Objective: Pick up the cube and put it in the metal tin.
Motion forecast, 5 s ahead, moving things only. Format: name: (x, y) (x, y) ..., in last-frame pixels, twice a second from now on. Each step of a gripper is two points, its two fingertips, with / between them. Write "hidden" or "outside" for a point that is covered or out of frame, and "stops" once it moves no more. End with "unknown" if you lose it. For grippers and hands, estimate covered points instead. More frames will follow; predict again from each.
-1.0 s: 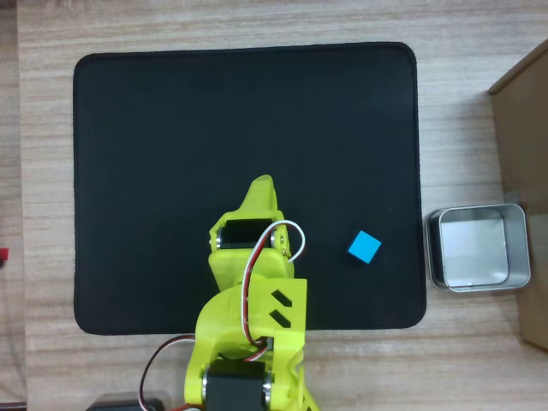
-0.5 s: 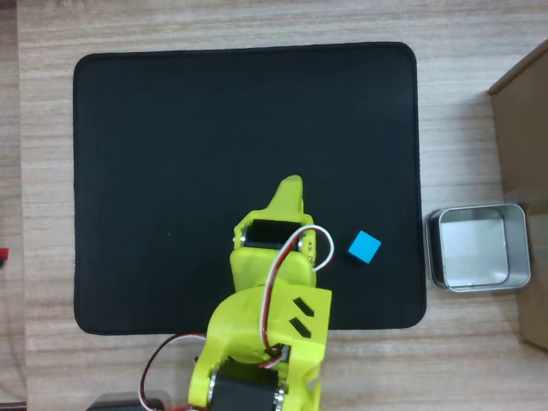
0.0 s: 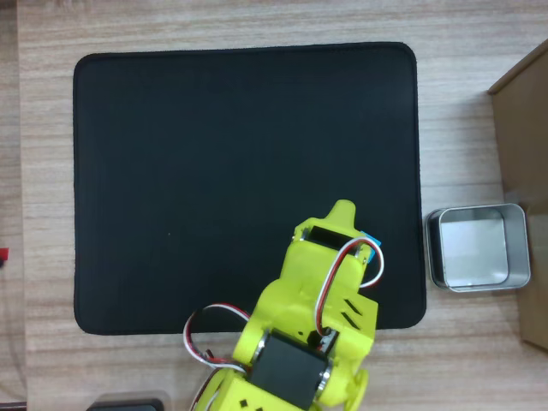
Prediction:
gripper: (341, 234)/(349, 210) (349, 243)/(369, 185) (356, 266)/(389, 173) (358, 267)/(380, 196) (363, 266)/(376, 224) (359, 268)/(362, 254) (383, 252)/(386, 237) (504, 256)/(514, 241) (505, 259)/(514, 245) (513, 239)/(538, 209) (492, 152)/(517, 125)

